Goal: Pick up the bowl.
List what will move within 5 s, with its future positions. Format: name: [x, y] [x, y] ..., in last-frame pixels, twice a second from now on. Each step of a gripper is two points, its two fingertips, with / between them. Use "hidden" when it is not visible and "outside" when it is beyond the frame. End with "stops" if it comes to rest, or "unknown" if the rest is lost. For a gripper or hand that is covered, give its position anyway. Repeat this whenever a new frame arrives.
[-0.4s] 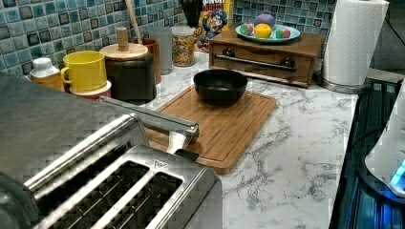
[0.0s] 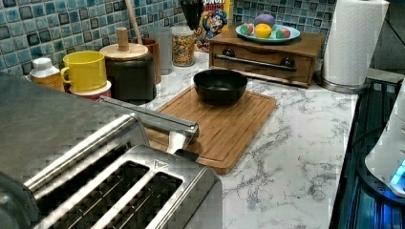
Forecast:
black robot gripper: [192, 28]/[195, 27] [201, 40]/[204, 40] [210, 53]/[213, 52] [221, 56]/[229, 54] [228, 58]/[242, 55] [234, 63]/[248, 60] [237, 69]/[251, 66] [239, 75]/[250, 73] [239, 82]/[248, 80] [240, 85]/[246, 84] [242, 87]/[246, 86]

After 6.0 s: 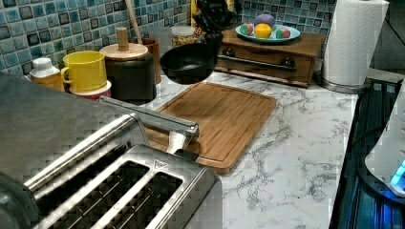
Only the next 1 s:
black bowl: [188, 64] [175, 56] [162, 49]
black robot gripper: [211, 60]/[215, 59] [199, 52]/[203, 51] [186, 44]/[191, 43]

